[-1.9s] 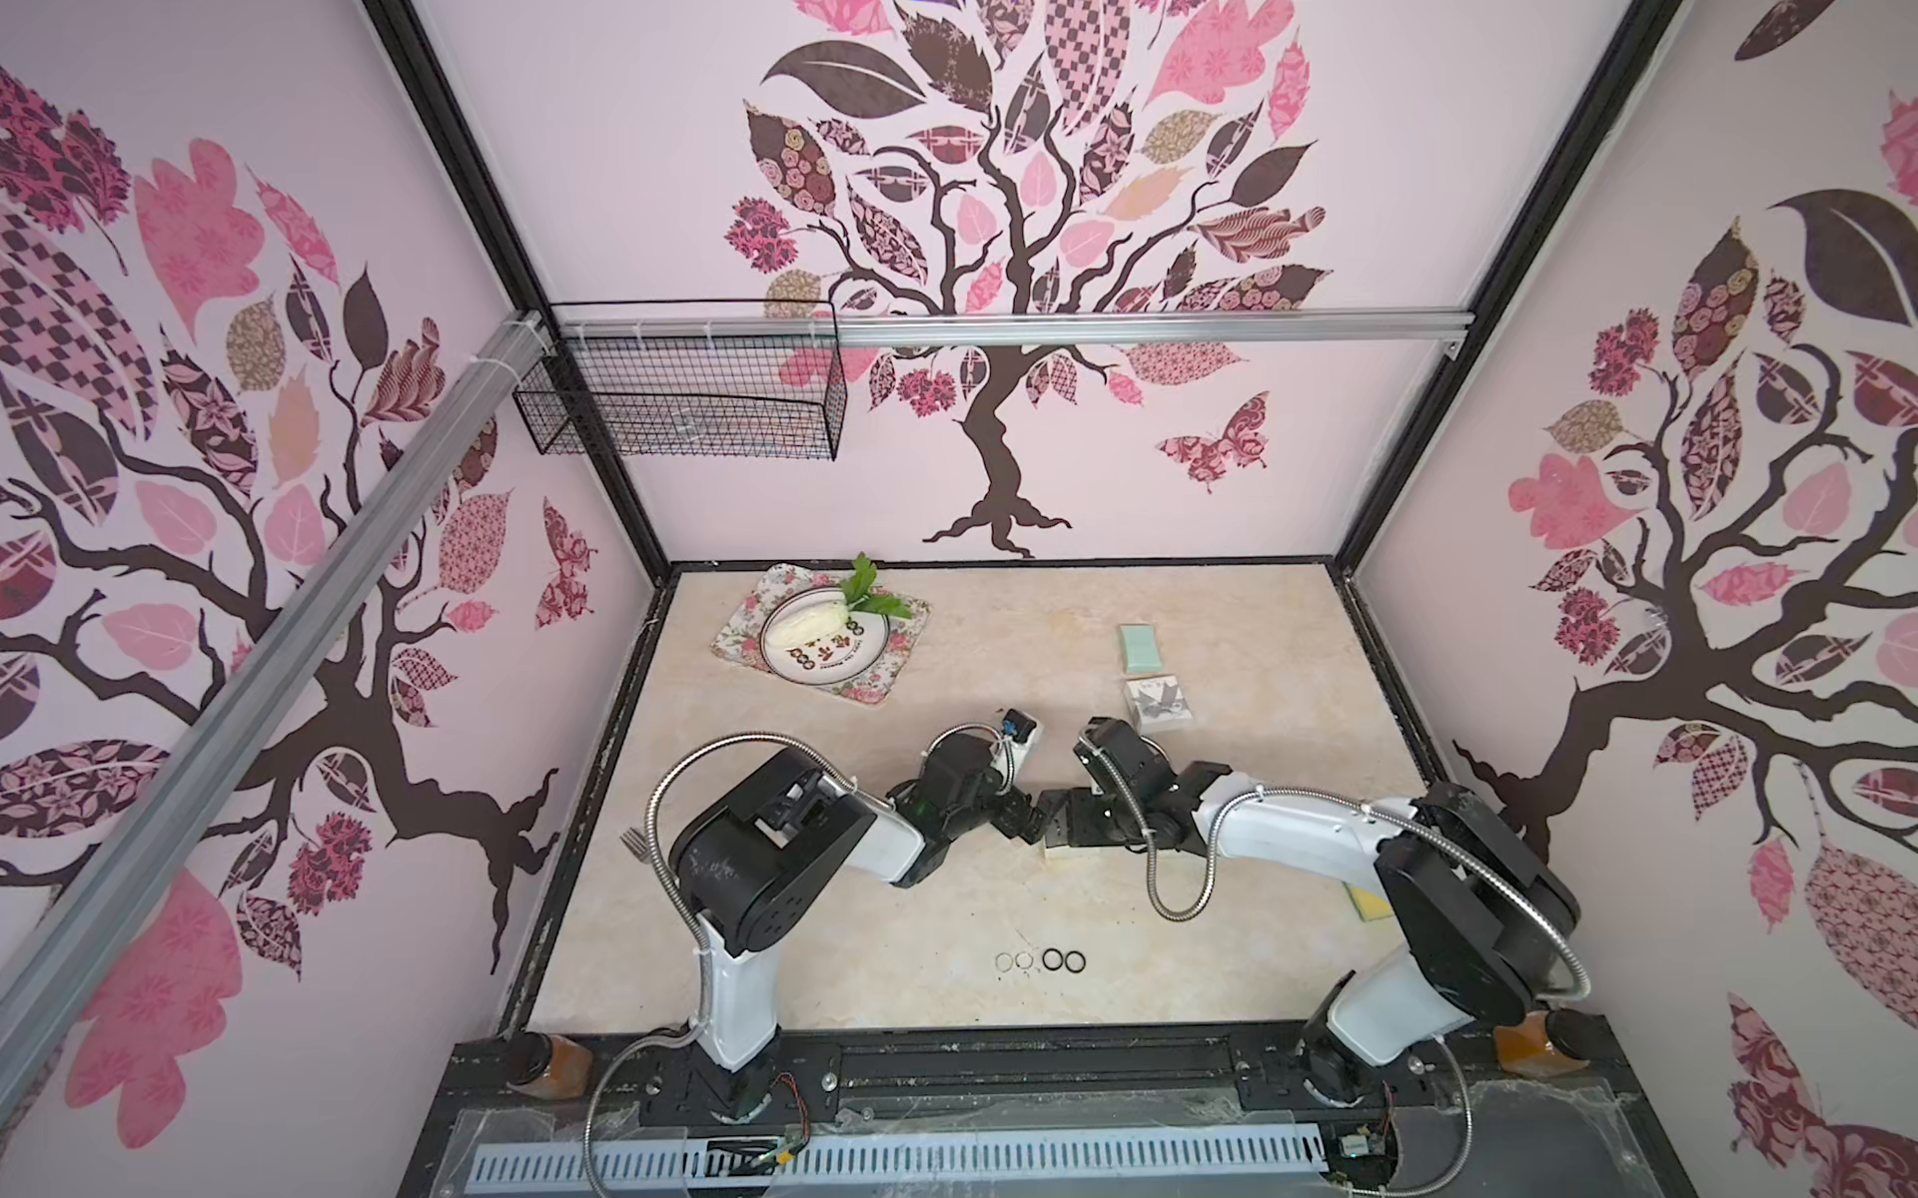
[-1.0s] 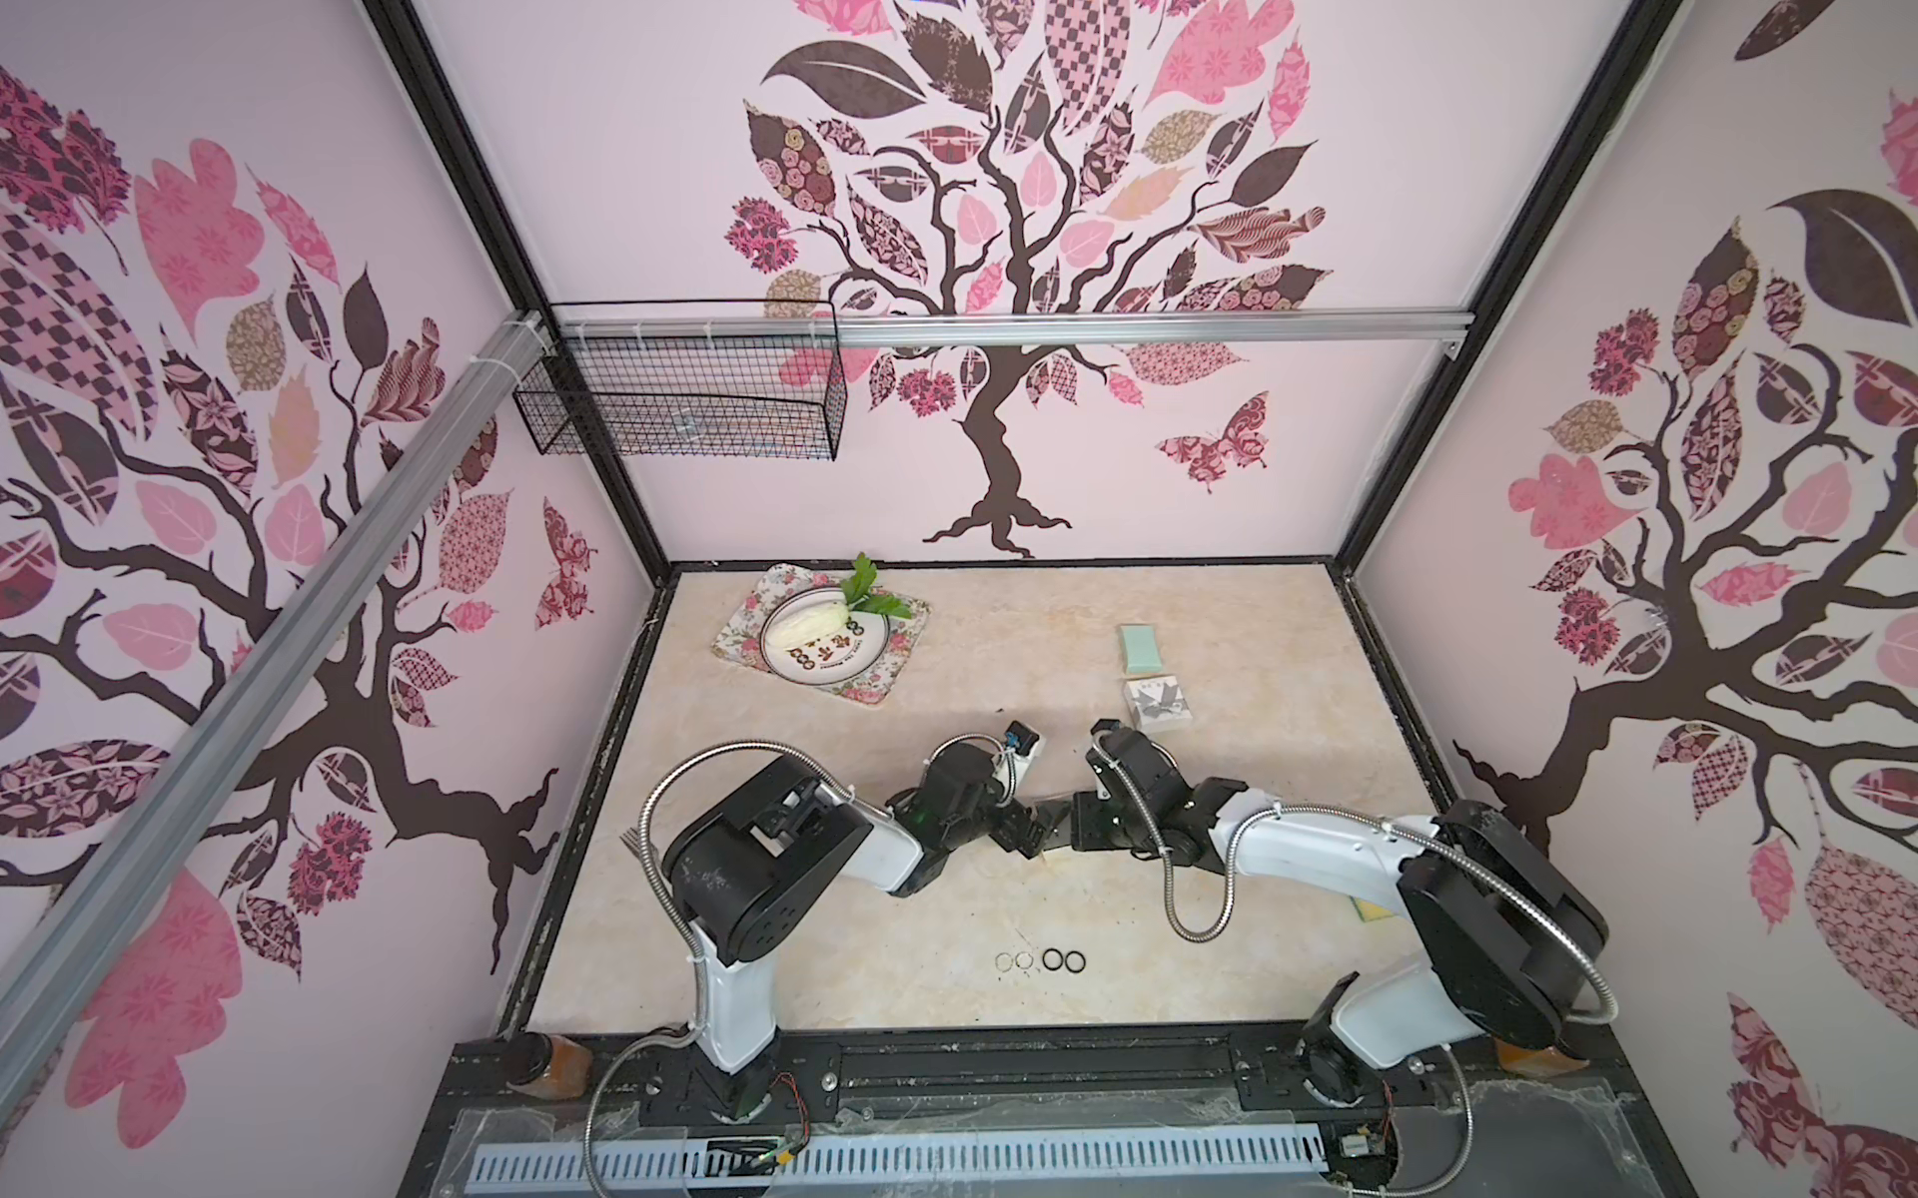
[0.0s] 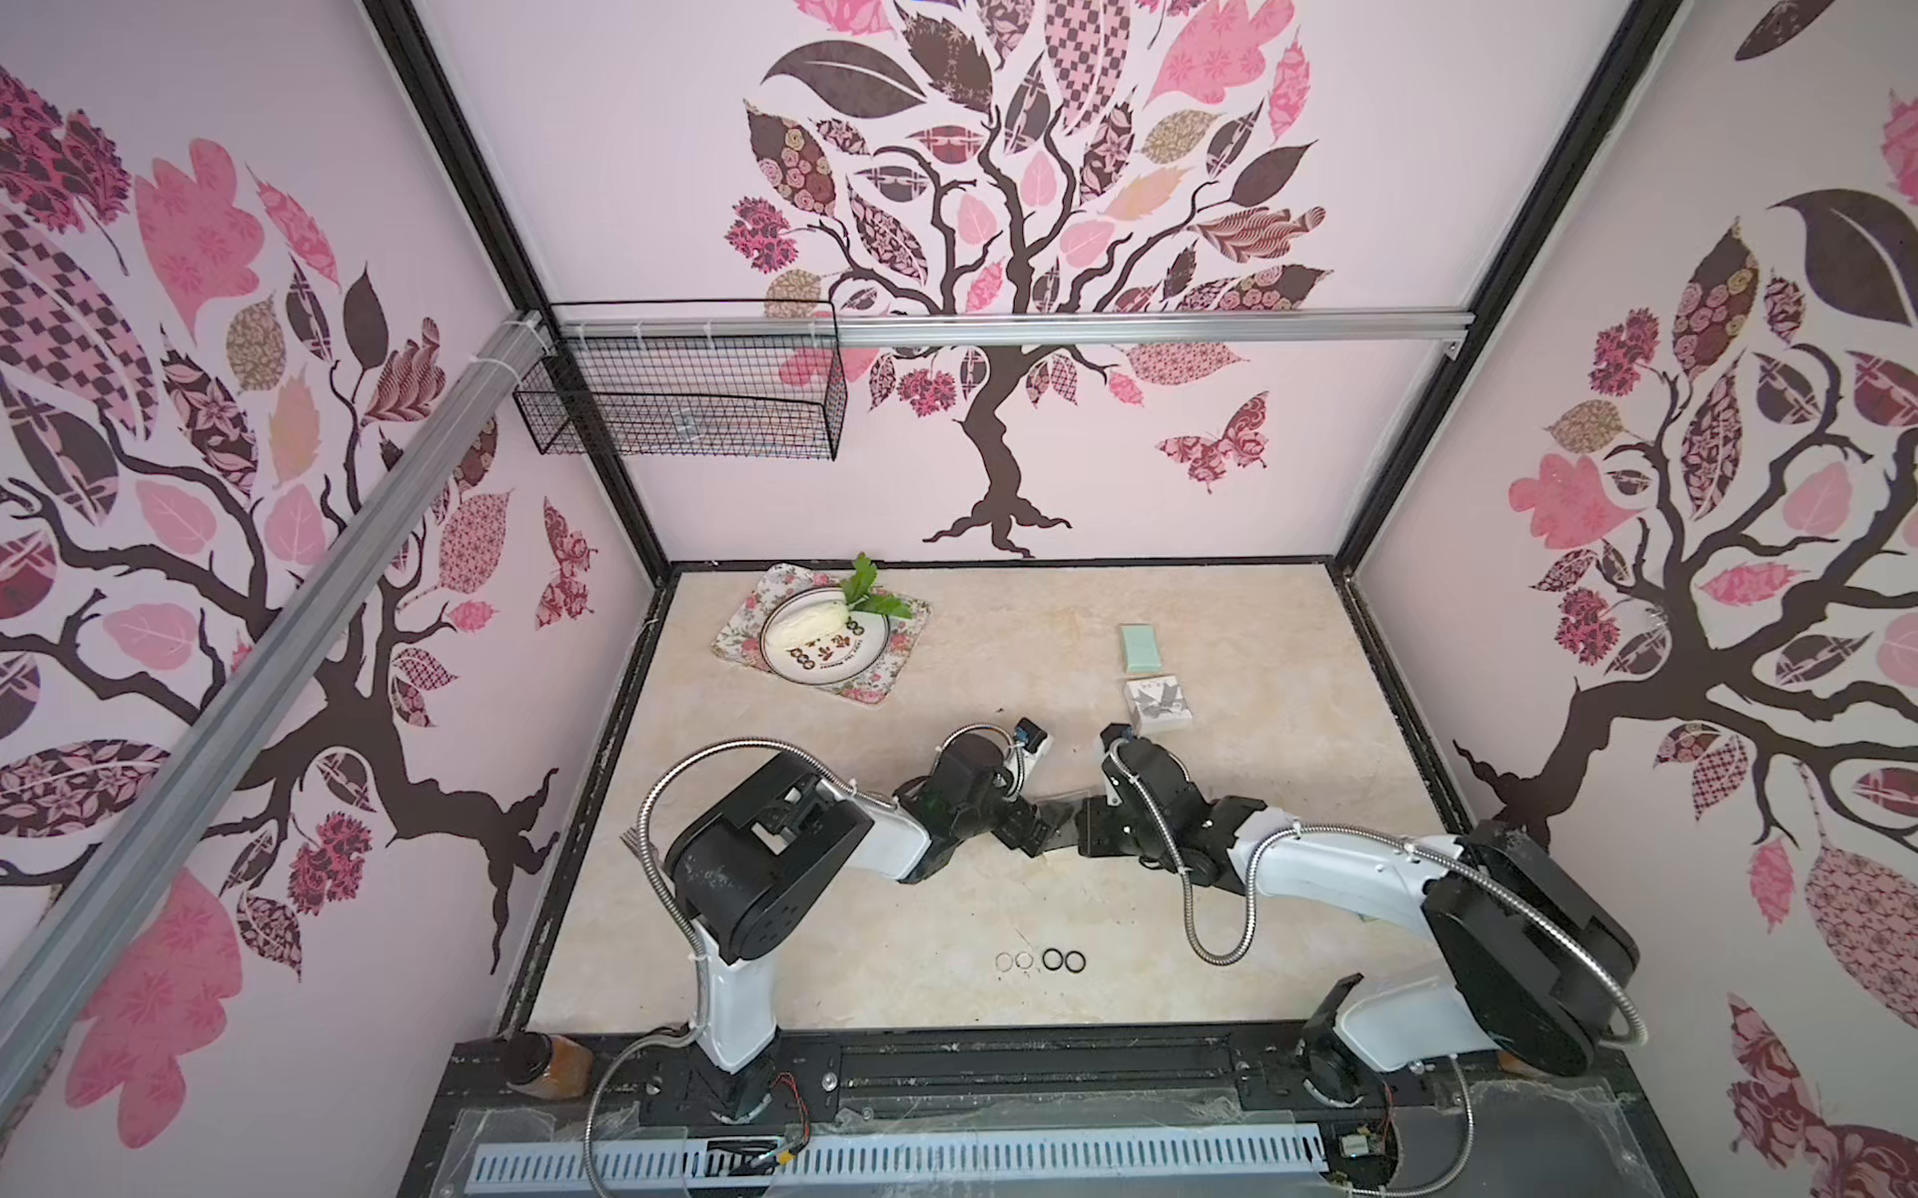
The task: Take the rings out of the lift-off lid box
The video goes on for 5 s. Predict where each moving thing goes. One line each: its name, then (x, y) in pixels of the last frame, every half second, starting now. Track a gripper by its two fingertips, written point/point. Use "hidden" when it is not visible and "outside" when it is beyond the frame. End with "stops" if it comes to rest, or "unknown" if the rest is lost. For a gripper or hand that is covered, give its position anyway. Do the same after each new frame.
left gripper: (1049, 800)/(1064, 815) (1047, 784)/(1067, 798) (1045, 769)/(1070, 782) (1043, 755)/(1073, 764) (998, 776)/(1025, 785) (995, 776)/(1022, 788) (997, 775)/(1023, 786) (1004, 769)/(1031, 779) (1021, 770)/(1047, 781) (1037, 773)/(1061, 782) (1040, 773)/(1061, 782)
right gripper: (1076, 833)/(1076, 821) (1080, 855)/(1080, 844) (1084, 878)/(1084, 868) (1082, 898)/(1082, 890) (1033, 929)/(1033, 920) (1025, 931)/(1025, 925) (1031, 923)/(1029, 913) (1029, 880)/(1022, 864) (1048, 850)/(1039, 834) (1055, 836)/(1049, 817) (1055, 836)/(1049, 814)

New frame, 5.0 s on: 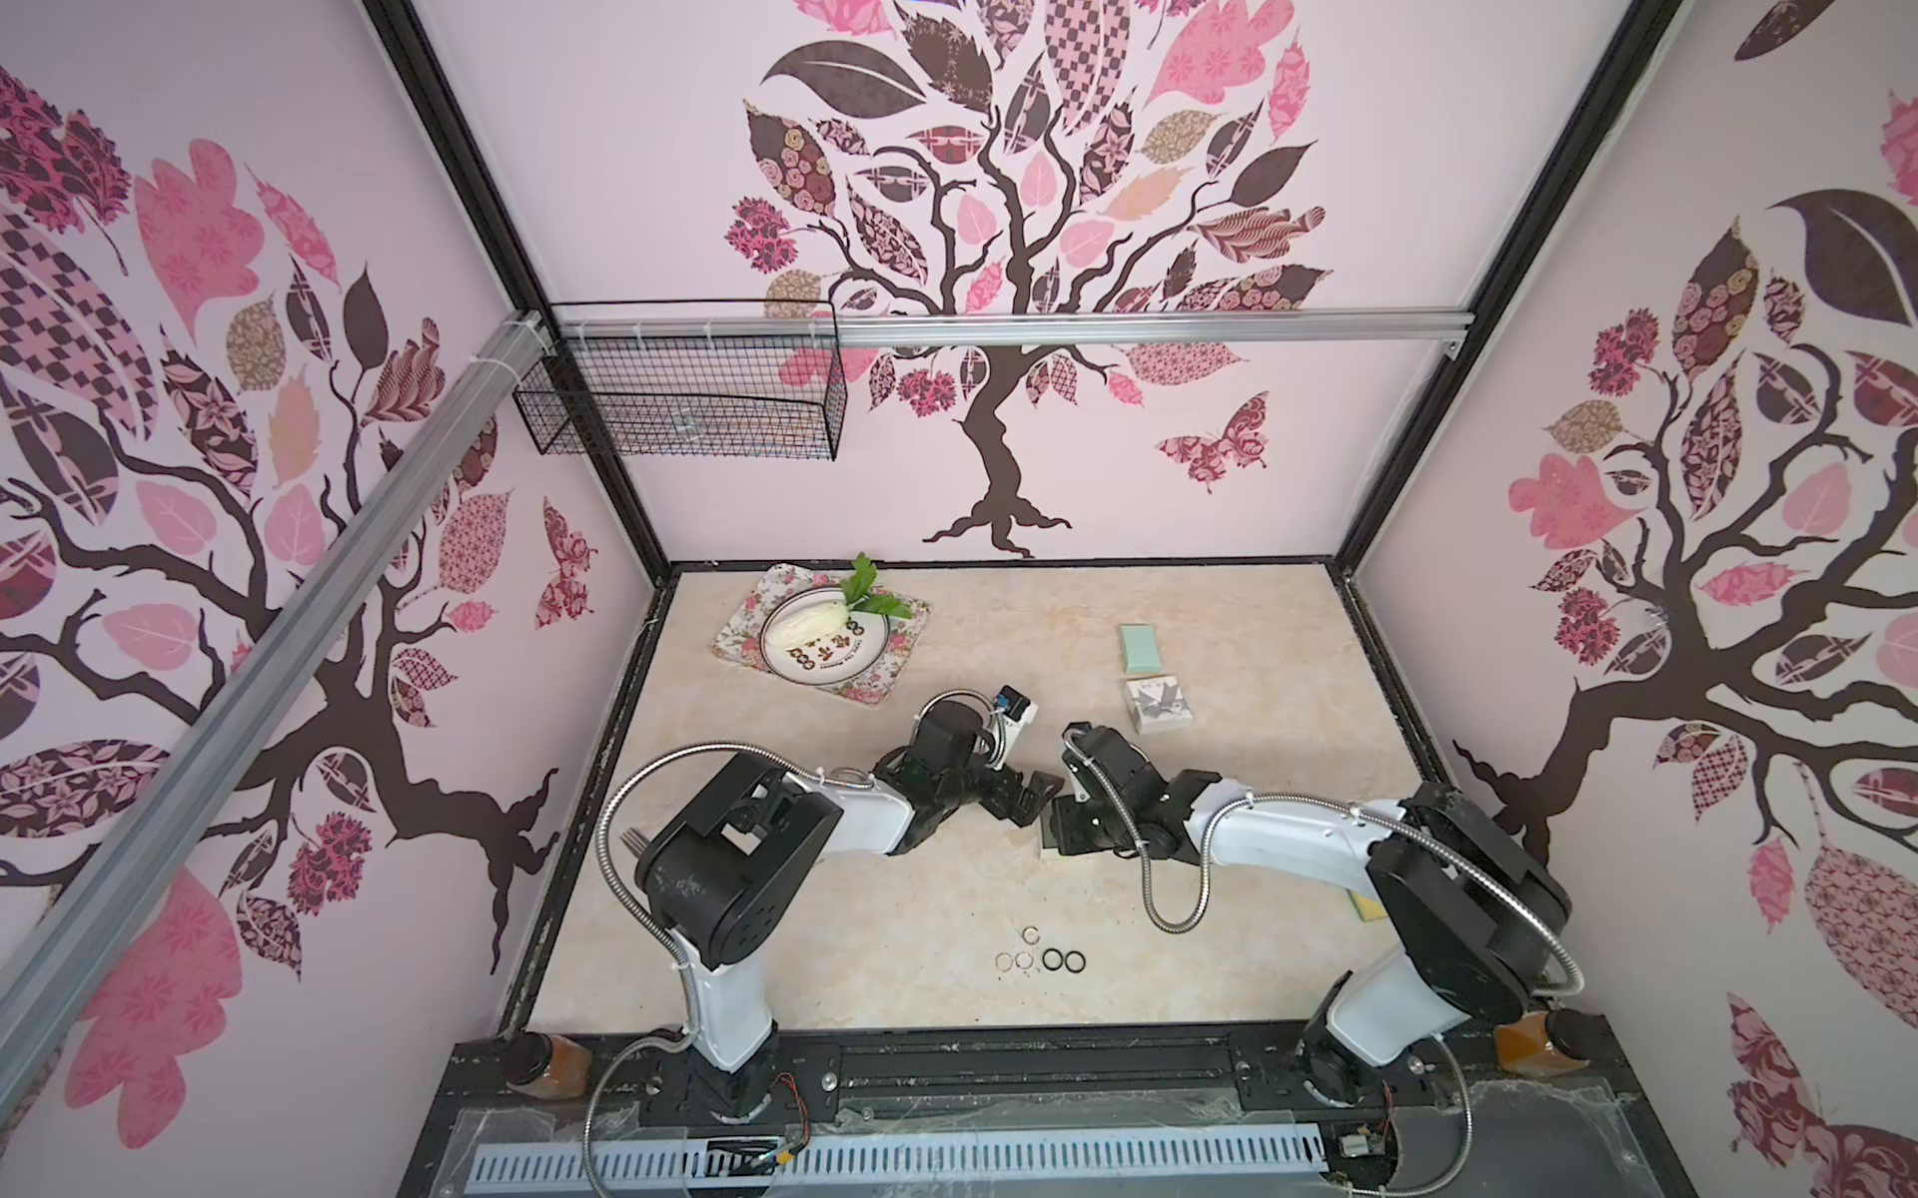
left gripper: (1040, 773)/(1061, 782) (1040, 773)/(1061, 782) (1040, 777)/(1060, 790) (1042, 783)/(1058, 800) (1043, 785)/(1058, 803) (1043, 785)/(1058, 800) (1041, 785)/(1060, 800) (1010, 806)/(1033, 816) (972, 832)/(998, 836) stops
right gripper: (1055, 836)/(1049, 815) (1052, 836)/(1049, 812) (1047, 835)/(1047, 811) (1053, 833)/(1053, 809) (1057, 830)/(1057, 811) (1063, 822)/(1060, 807) (1073, 825)/(1071, 813) (1071, 867)/(1069, 856) (1065, 918)/(1065, 909) (1064, 891)/(1060, 878) (1067, 856)/(1066, 830)

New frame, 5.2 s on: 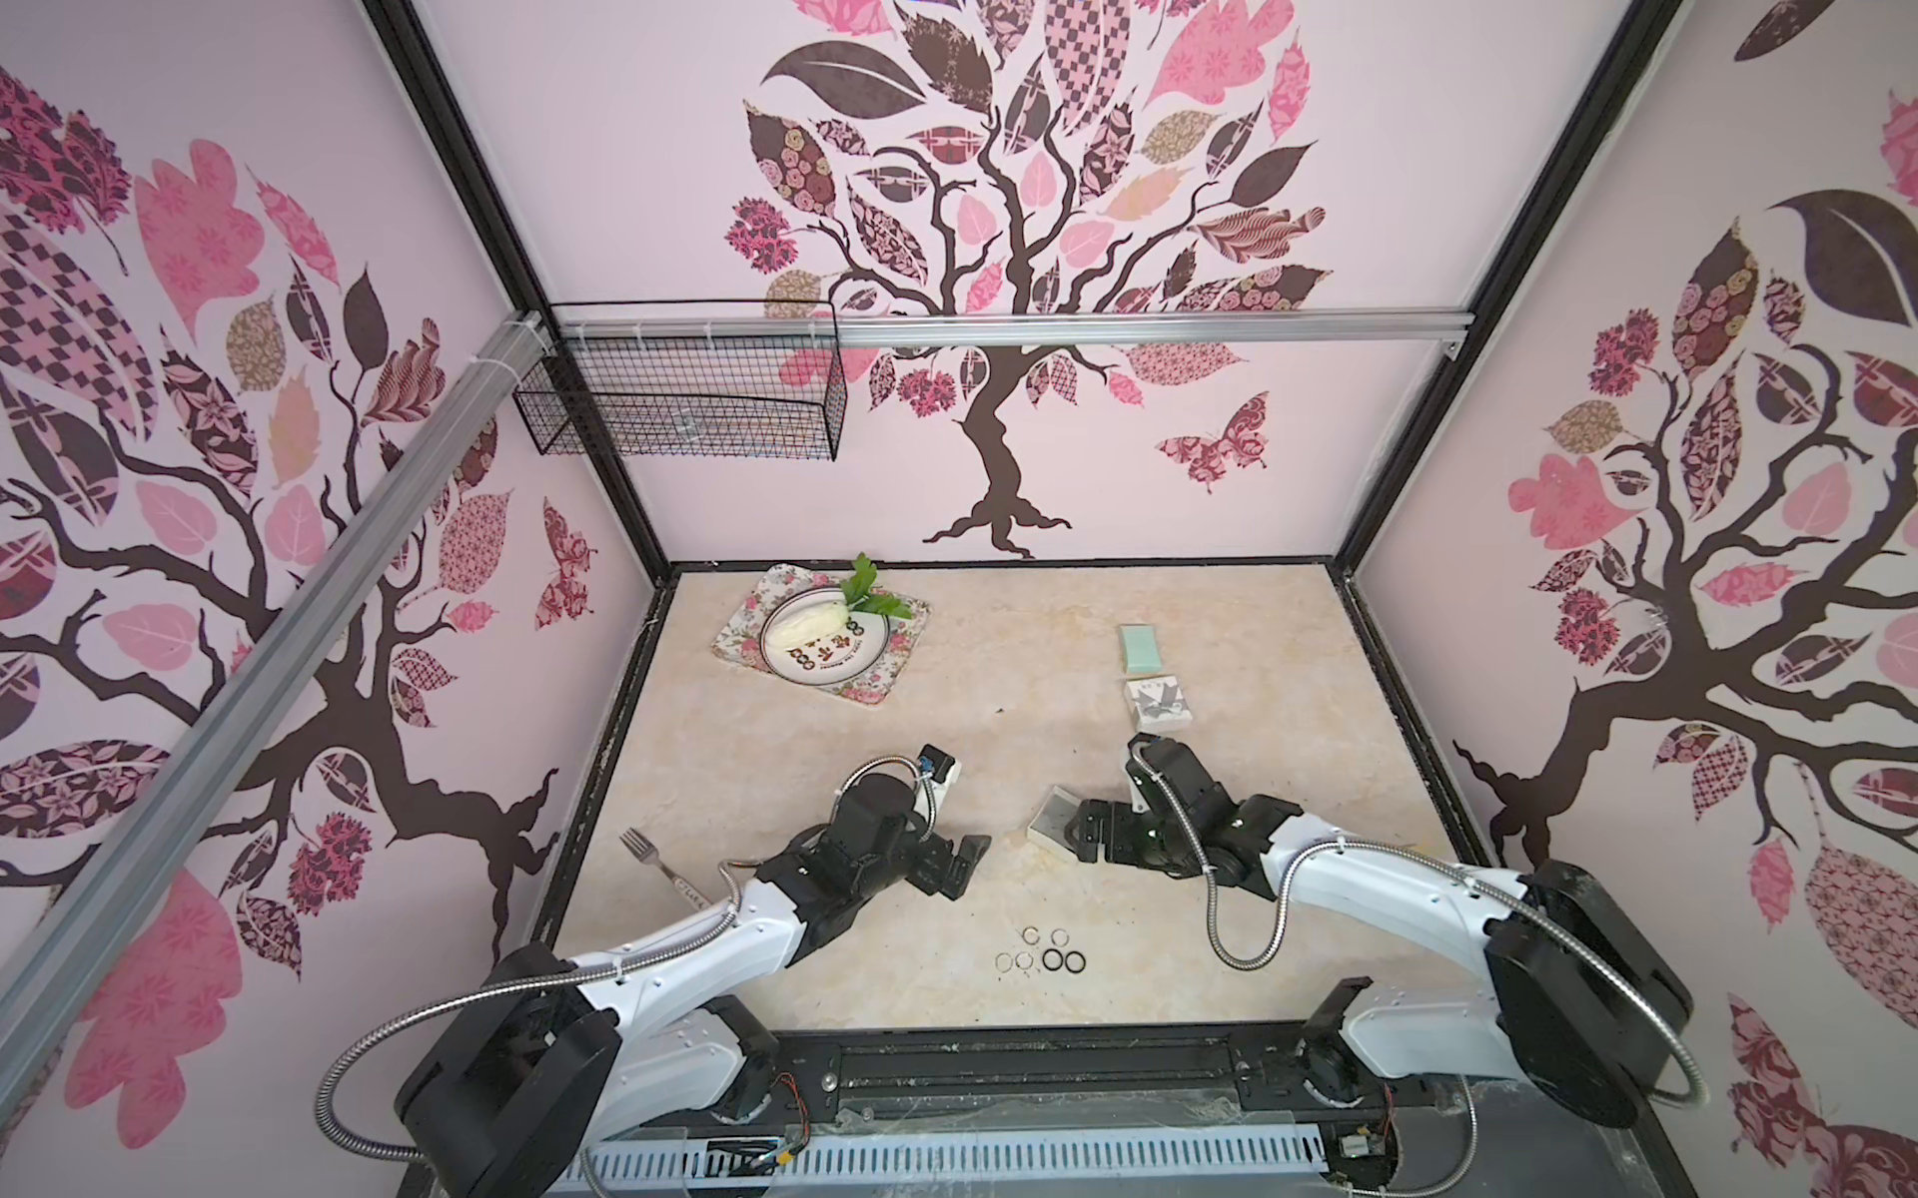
small white box base with grey lining: (1061, 821) (1056, 821) (1052, 804) (1051, 780) stops
white box lid with silver bow: hidden hidden hidden (1181, 821) (1181, 821) (1181, 821) (1181, 821) (1132, 797) (1083, 774) (1065, 771) (1055, 773)
right gripper: (1070, 848)/(1073, 812) (1076, 841)/(1080, 798) (1067, 822)/(1070, 775) (1057, 797)/(1058, 752) (1094, 801)/(1097, 754) (1152, 817)/(1157, 767) (1148, 839)/(1151, 791) (1101, 814)/(1103, 766) (1055, 790)/(1055, 742) (1037, 786)/(1038, 738) (1025, 788)/(1028, 740)

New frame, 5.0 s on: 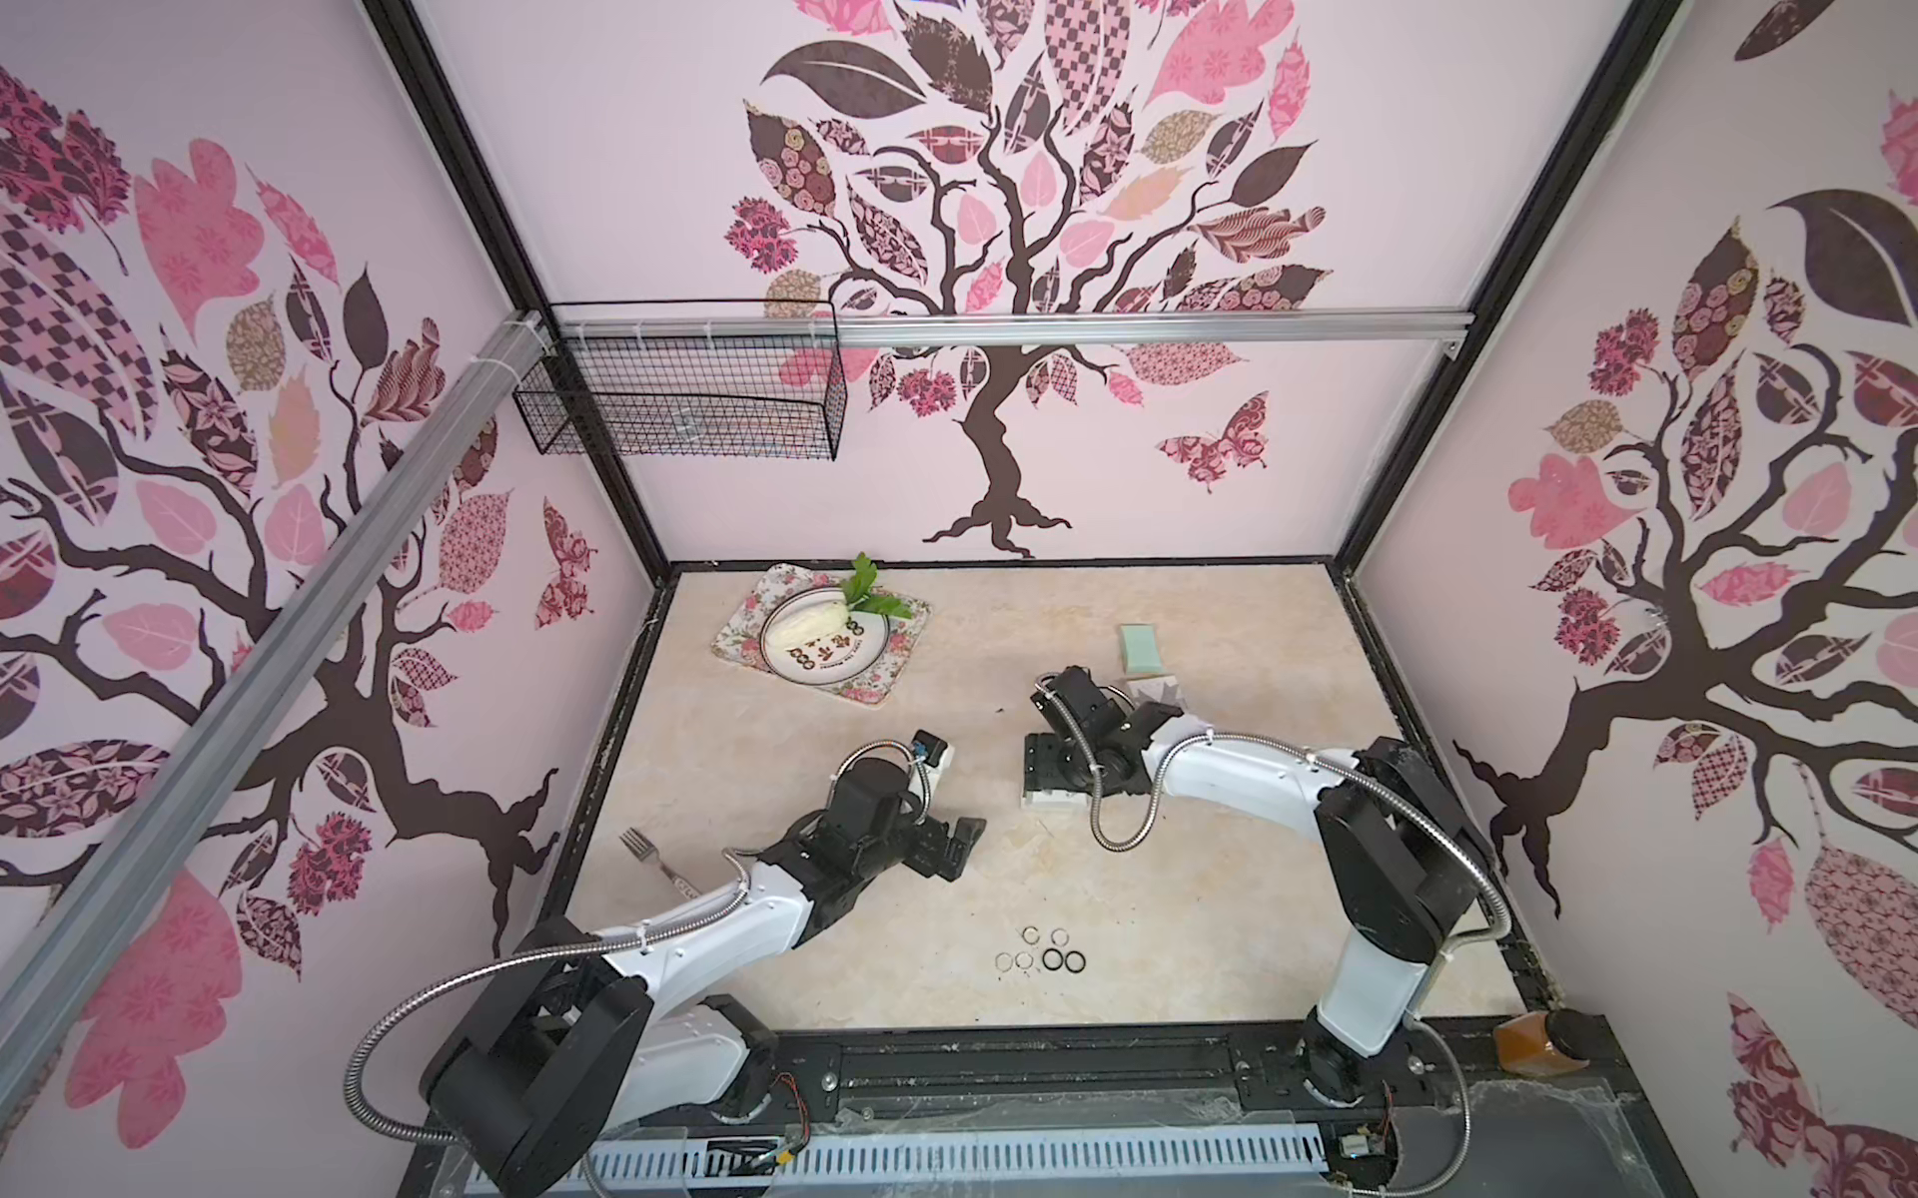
left gripper: (959, 815)/(986, 821) (976, 802)/(1000, 813) (985, 788)/(1006, 797) (991, 775)/(1012, 784) (990, 768)/(1011, 777) (984, 767)/(1003, 776) (989, 755)/(1011, 764) (999, 749)/(1022, 759) (1010, 749)/(1031, 761) (1010, 749)/(1031, 761) (972, 769)/(996, 776)
right gripper: (1025, 788)/(1028, 740) (1020, 780)/(1023, 732) (1017, 779)/(1015, 731) (1011, 776)/(1008, 731) (1008, 773)/(1004, 728) (1000, 780)/(997, 735) (1050, 768)/(1045, 729) (1066, 766)/(1063, 728) (1049, 776)/(1052, 734) (1046, 779)/(1052, 737) (1026, 782)/(1029, 737)

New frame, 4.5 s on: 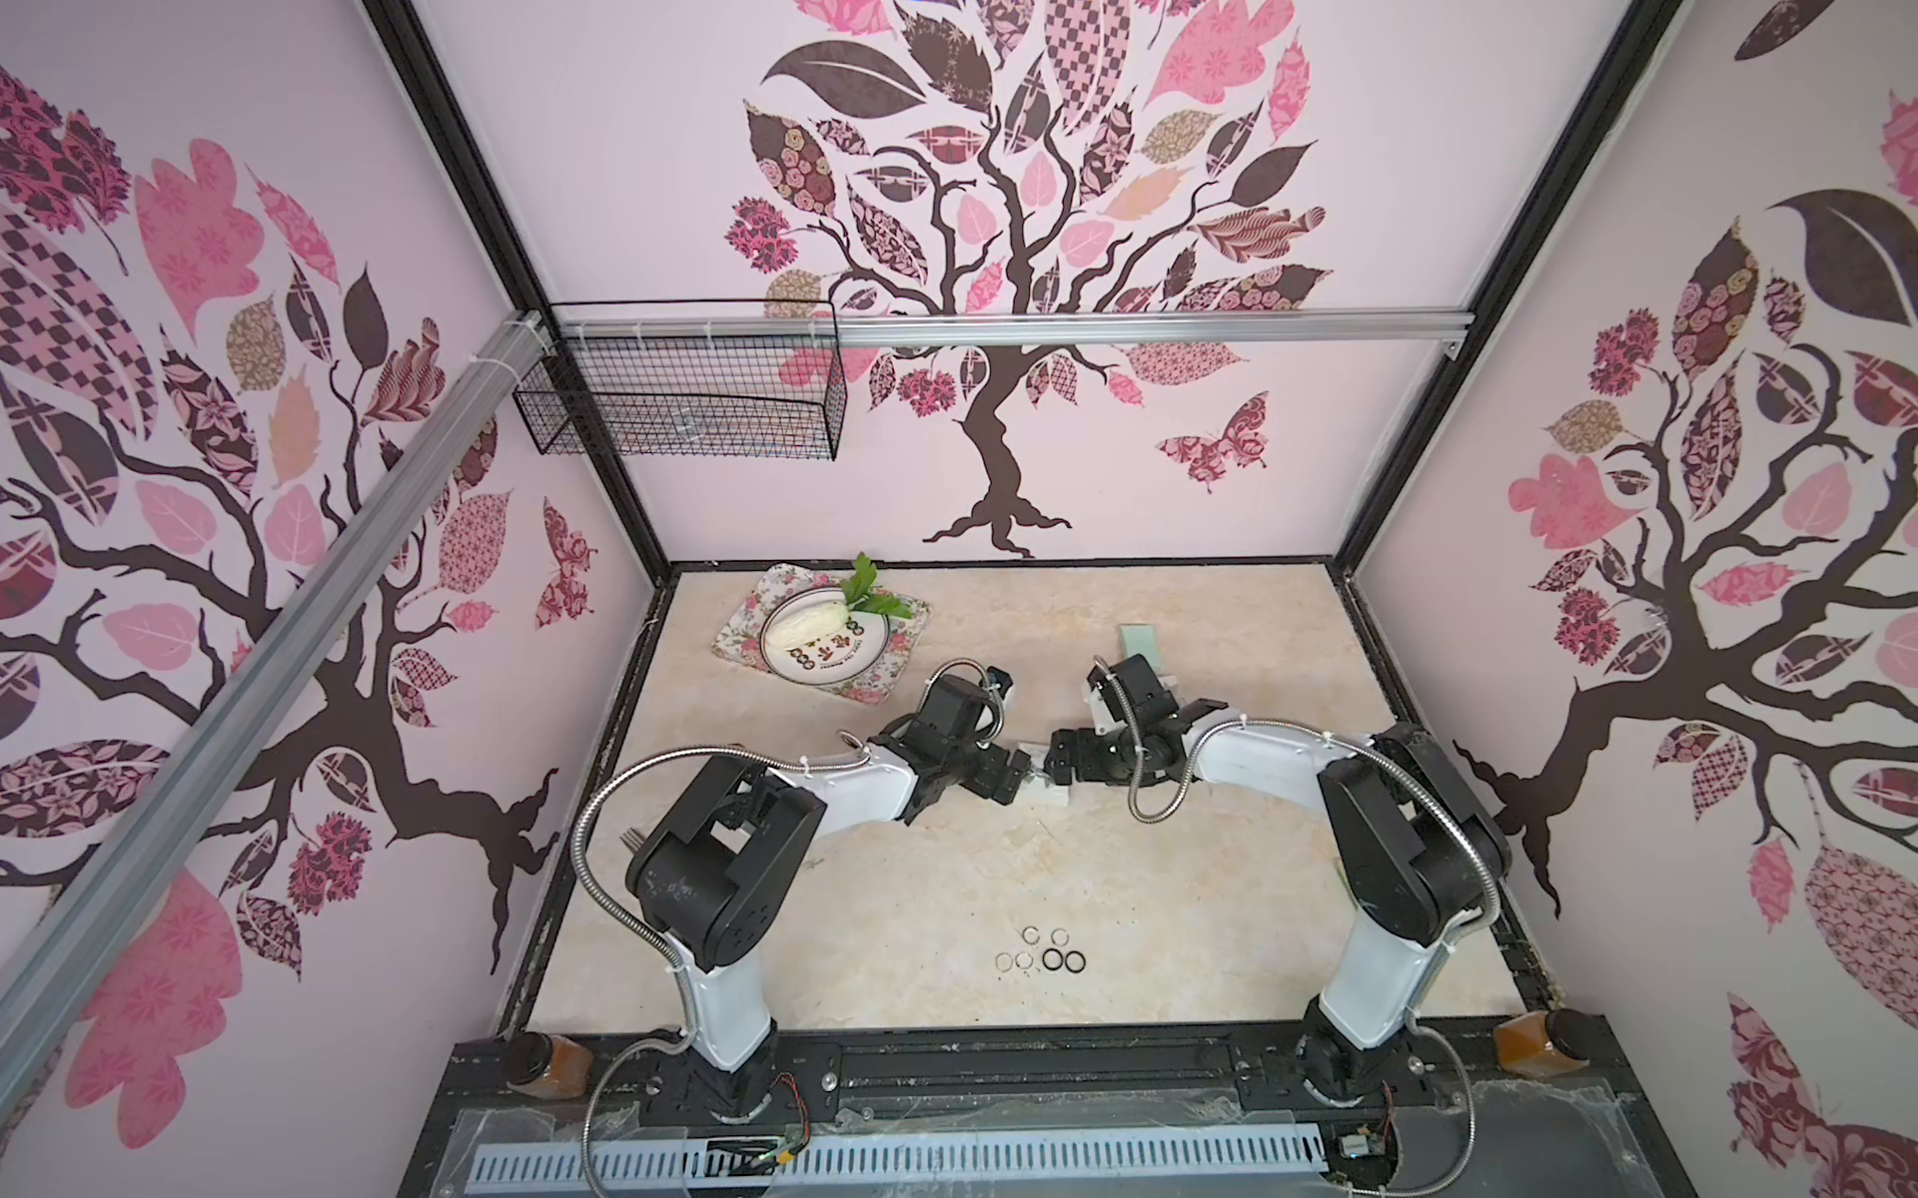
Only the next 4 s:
small white box base with grey lining: (1043, 776) (1041, 774) (1038, 773) (1038, 751) (1045, 706) (1050, 686) stops
white box lid with silver bow: (1040, 767) (1038, 767) (1036, 767) (1038, 745) (1045, 700) (1050, 680) stops
left gripper: (1010, 749)/(1031, 761) (972, 769)/(996, 776) (940, 787)/(967, 791) (938, 794)/(965, 800) (937, 792)/(964, 797) (886, 760)/(922, 762) (780, 703)/(833, 702) (737, 728)/(785, 722) (758, 719)/(806, 713)
right gripper: (1046, 779)/(1052, 737) (1026, 782)/(1029, 737) (1009, 786)/(1009, 738) (1012, 769)/(1011, 721) (1019, 722)/(1016, 676) (1073, 697)/(1073, 644) (1188, 702)/(1196, 636) (1223, 770)/(1244, 719) (1214, 761)/(1232, 710)

